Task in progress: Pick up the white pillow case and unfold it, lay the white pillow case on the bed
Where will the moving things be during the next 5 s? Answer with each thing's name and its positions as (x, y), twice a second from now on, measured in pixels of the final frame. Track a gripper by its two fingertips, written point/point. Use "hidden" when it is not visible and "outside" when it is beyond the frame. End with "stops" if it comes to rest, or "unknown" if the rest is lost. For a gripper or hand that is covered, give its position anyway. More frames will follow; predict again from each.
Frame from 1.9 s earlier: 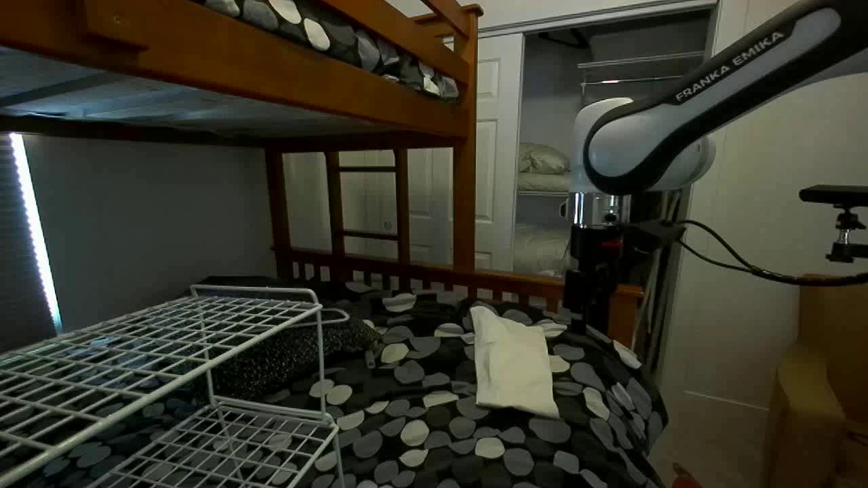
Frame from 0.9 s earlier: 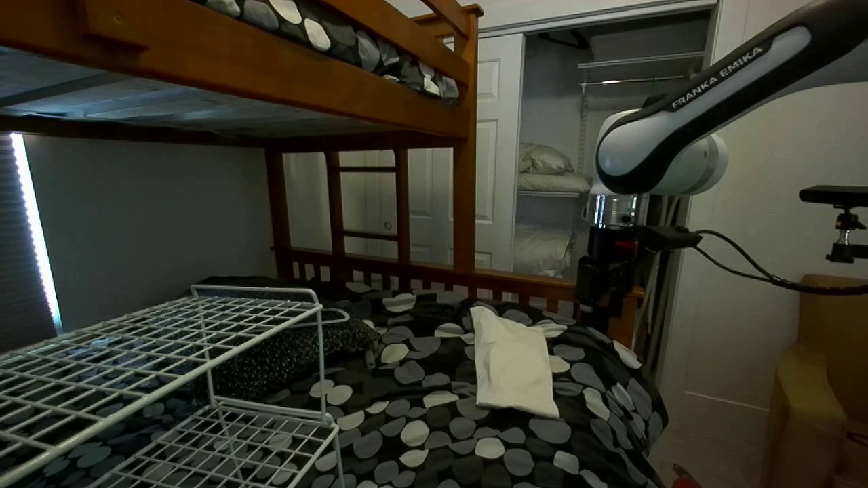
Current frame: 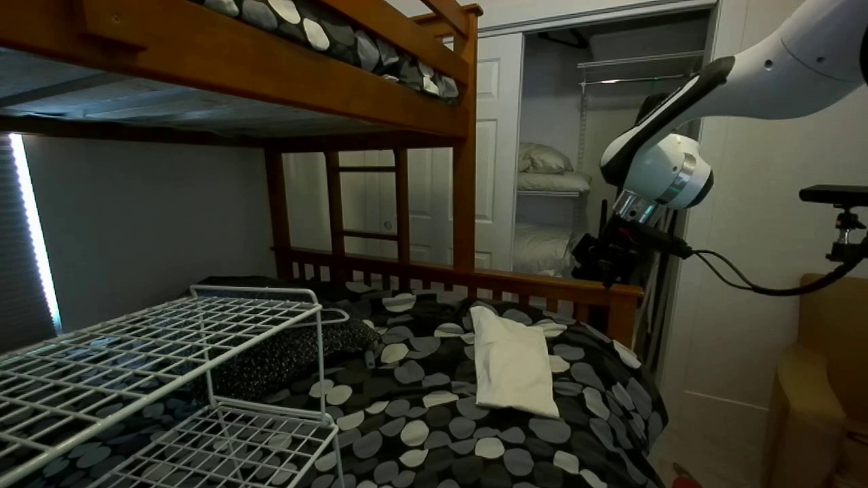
gripper: (605, 287)/(576, 279) (602, 285)/(573, 276) (592, 280)/(564, 271) (573, 292)/(549, 283) (561, 312)/(538, 302) (555, 327)/(533, 316) (554, 336)/(532, 325) (547, 339)/(529, 329) (537, 336)/(531, 332) (533, 325)/(533, 325) (529, 294)/(528, 294)

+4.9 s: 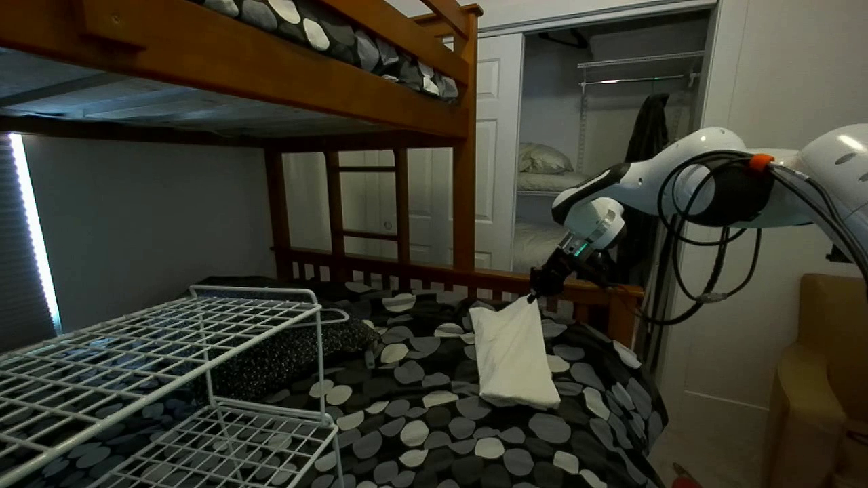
white pillow case: (513, 355) (511, 347) (505, 351) (497, 347) (489, 342) (479, 338) (461, 335) (441, 332) (412, 341) (408, 329) (449, 302)
gripper: (532, 304)/(531, 304) (507, 270)/(507, 269) (475, 268)/(475, 268) (477, 270)/(477, 271) (461, 256)/(461, 256) (412, 234)/(412, 234) (404, 232)/(404, 233) (389, 237)/(389, 237) (366, 242)/(366, 242) (399, 234)/(399, 234) (468, 174)/(468, 175)

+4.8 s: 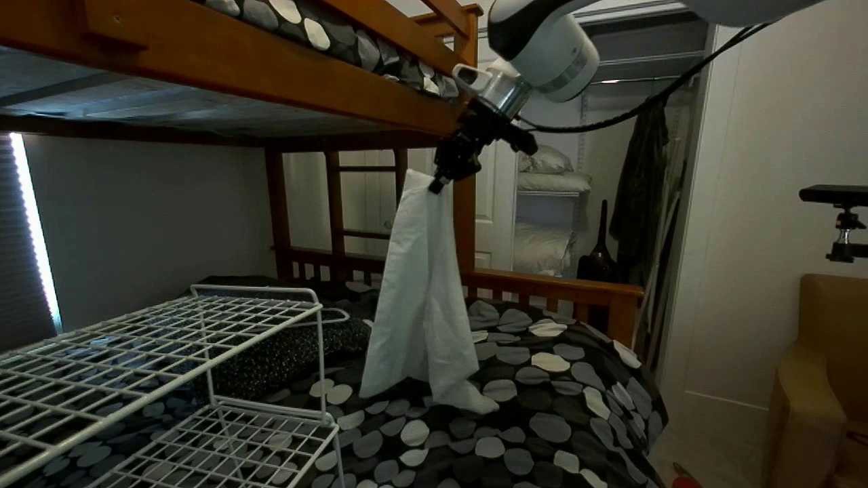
white pillow case: (425, 306) (487, 294) (549, 282) (598, 273) (596, 272) (597, 261) (608, 245) (621, 239) (611, 242) (599, 246) (591, 251)
gripper: (434, 192)/(434, 193) (521, 155)/(521, 155) (601, 129)/(601, 130) (614, 126)/(614, 127) (613, 126)/(613, 127) (614, 116)/(613, 116) (629, 90)/(629, 90) (632, 79)/(632, 79) (626, 80)/(625, 81) (606, 93)/(605, 94) (607, 100)/(606, 100)

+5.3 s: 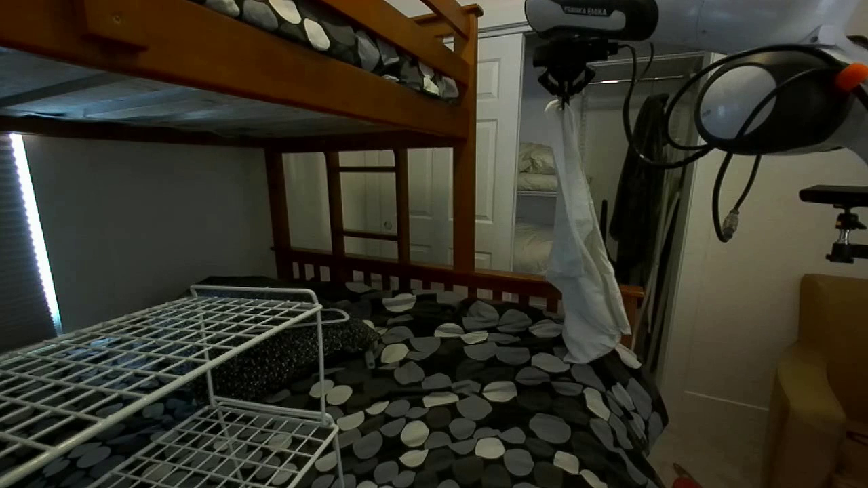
white pillow case: (583, 255) (533, 251) (512, 254) (470, 263) (435, 279) (450, 287) (445, 320) (439, 353) (441, 376) (449, 389) (457, 413)
gripper: (569, 106)/(569, 106) (526, 118)/(526, 118) (519, 119)/(519, 119) (447, 121)/(446, 121) (433, 130)/(432, 129) (433, 129)/(432, 129) (407, 185)/(406, 184) (417, 247)/(416, 247) (431, 284)/(430, 283) (457, 282)/(437, 282) (525, 273)/(479, 278)

